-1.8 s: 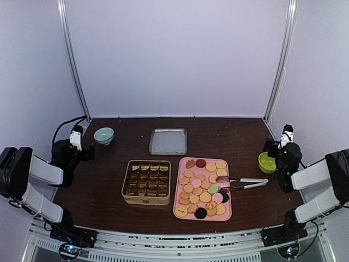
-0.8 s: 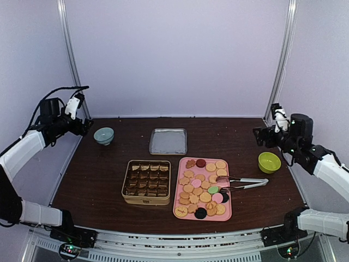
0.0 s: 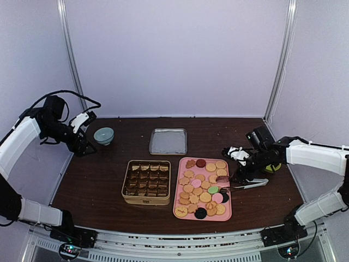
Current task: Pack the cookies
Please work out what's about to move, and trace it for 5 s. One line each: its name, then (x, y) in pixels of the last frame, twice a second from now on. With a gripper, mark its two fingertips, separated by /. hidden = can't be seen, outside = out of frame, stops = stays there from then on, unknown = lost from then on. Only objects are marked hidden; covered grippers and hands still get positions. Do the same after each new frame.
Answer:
metal tongs with white handle: (243, 183) (243, 183) (243, 183) (242, 183) (242, 185) (218, 171) (196, 164) (179, 169) (170, 171) (168, 166) (161, 131)
green round cookie: (213, 189) (213, 189) (213, 189) (213, 189) (205, 181) stops
flower-shaped tan cookie: (206, 185) (206, 185) (206, 185) (205, 184) (198, 175) stops
round tan cookie: (200, 178) (200, 178) (200, 178) (199, 178) (194, 169) stops
robot's left gripper: (87, 138)/(97, 151) (103, 139)/(110, 152) (108, 135)/(114, 148) (108, 135)/(114, 148) (107, 134)/(113, 147) (114, 129)/(117, 144) (130, 137)/(126, 164) (138, 150)/(137, 165) (139, 154)/(138, 165) (141, 165)/(141, 166) (135, 142)/(135, 142)
robot's right gripper: (230, 181)/(237, 165) (225, 179)/(230, 166) (224, 179)/(228, 169) (224, 177)/(226, 171) (224, 175)/(224, 175) (218, 155)/(219, 154) (167, 153)/(167, 153) (159, 149)/(159, 149) (152, 149)/(152, 149) (147, 149)/(150, 144) (178, 111)/(197, 101)

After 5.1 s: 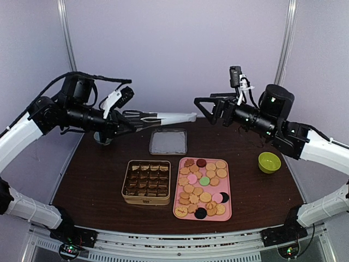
metal tongs with white handle: (159, 118) (163, 91) (168, 88) (168, 89) (169, 91) (171, 92) (172, 93) (180, 104) (203, 132) (212, 151) (205, 164)
robot's left gripper: (135, 129)/(135, 129) (139, 102)/(139, 102) (142, 101)/(142, 101) (142, 102)/(142, 102) (142, 103)/(142, 103) (142, 106)/(142, 106) (142, 108)/(142, 108) (138, 114)/(137, 117) (112, 122)/(119, 130) (97, 144)/(106, 153) (94, 150)/(103, 160)
robot's right gripper: (195, 101)/(209, 97) (203, 91)/(204, 95) (191, 78)/(188, 83) (182, 80)/(179, 83) (189, 90)/(184, 92) (191, 85)/(183, 86) (187, 86)/(182, 87) (189, 94)/(188, 94) (207, 123)/(210, 121) (211, 148)/(216, 144) (200, 164)/(205, 160)

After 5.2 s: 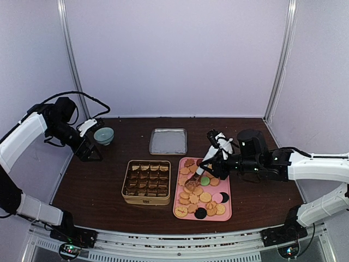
metal tongs with white handle: (202, 168) (199, 170) (196, 170) (195, 170) (190, 164) (182, 148) (140, 146) (138, 147) (137, 149) (160, 151) (182, 153)
round tan cookie: (188, 188) (188, 188) (187, 189) (186, 188) (182, 180) (172, 164) (136, 162) (135, 164) (134, 165) stops
robot's left gripper: (93, 148)/(102, 159) (95, 148)/(103, 159) (95, 148)/(103, 159) (95, 148)/(103, 158) (95, 148)/(103, 158) (96, 149)/(103, 160) (92, 152)/(100, 161) (93, 156)/(101, 165) (93, 154)/(102, 163) (93, 154)/(102, 163) (93, 150)/(101, 159)
robot's right gripper: (200, 165)/(205, 161) (197, 167)/(204, 162) (194, 167)/(200, 162) (190, 169)/(196, 163) (193, 169)/(197, 165) (181, 145)/(185, 141) (138, 142)/(143, 138) (133, 145)/(137, 141) (133, 145)/(138, 140) (135, 141)/(140, 136) (178, 151)/(184, 145)

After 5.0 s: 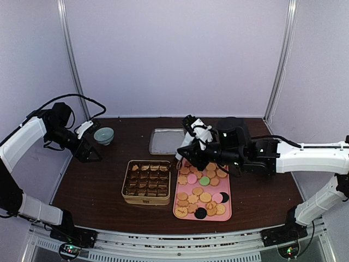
metal tongs with white handle: (182, 153) (185, 165) (186, 175) (185, 176) (185, 170) (185, 168) (184, 172) (185, 174) (173, 152) (150, 144) (141, 146)
round tan cookie: (182, 196) (182, 196) (182, 196) (182, 195) (182, 194) (182, 193) (182, 193) (184, 192) (170, 172) (150, 164) (143, 165)
robot's right gripper: (178, 151)/(184, 145) (187, 172)/(194, 165) (183, 177)/(190, 169) (182, 176)/(187, 171) (184, 173)/(187, 169) (181, 165)/(188, 159) (181, 170)/(188, 163) (182, 170)/(185, 167) (178, 149)/(182, 146) (143, 137)/(146, 134) (138, 140)/(142, 137)

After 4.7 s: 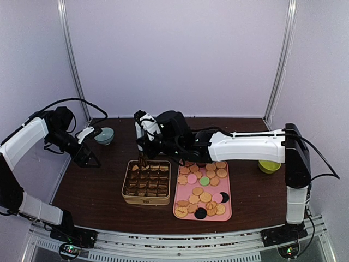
metal tongs with white handle: (141, 146) (141, 146) (142, 144) (185, 131) (184, 149) (184, 156) (184, 159) (185, 160) (185, 155) (180, 141) (165, 135)
flower-shaped tan cookie: (182, 180) (182, 180) (182, 180) (182, 180) (182, 180) (182, 180) (182, 180) (183, 179) (184, 174) (177, 160) (161, 156)
robot's left gripper: (93, 156)/(100, 166) (93, 157)/(100, 166) (92, 155)/(100, 165) (92, 152)/(100, 161) (93, 150)/(101, 159) (93, 150)/(101, 159) (93, 149)/(101, 158) (93, 149)/(101, 158) (93, 148)/(101, 157) (93, 148)/(101, 157) (94, 152)/(101, 161)
robot's right gripper: (139, 140)/(142, 137) (138, 140)/(143, 136) (139, 139)/(145, 134) (183, 127)/(190, 124) (181, 148)/(187, 143) (180, 155)/(186, 150) (181, 157)/(187, 151) (181, 158)/(185, 153) (183, 154)/(187, 150) (179, 137)/(183, 133) (162, 130)/(167, 127)

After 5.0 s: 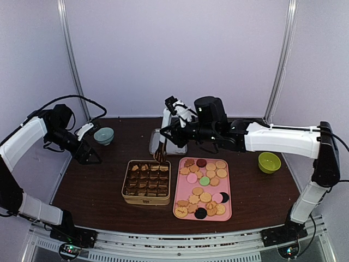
metal tongs with white handle: (164, 136) (159, 140) (160, 141) (173, 137) (196, 142) (219, 156) (222, 161) (210, 167) (194, 172) stops
flower-shaped tan cookie: (160, 157) (157, 161) (154, 165) (154, 167) stops
green round cookie: (204, 181) (204, 181) (204, 181) (204, 181) (204, 181) (204, 181) (202, 182) (199, 183) stops
pink round cookie: (192, 179) (192, 179) (192, 179) (192, 179) (192, 179) (192, 179) (191, 178) (188, 180) (184, 184) stops
robot's right gripper: (161, 131)/(166, 128) (154, 134)/(158, 131) (153, 137)/(157, 134) (155, 136)/(160, 133) (193, 136)/(200, 132) (221, 152)/(229, 148) (221, 150)/(230, 148) (222, 154)/(226, 152) (214, 150)/(219, 148) (187, 163)/(191, 159) (186, 167)/(189, 163)

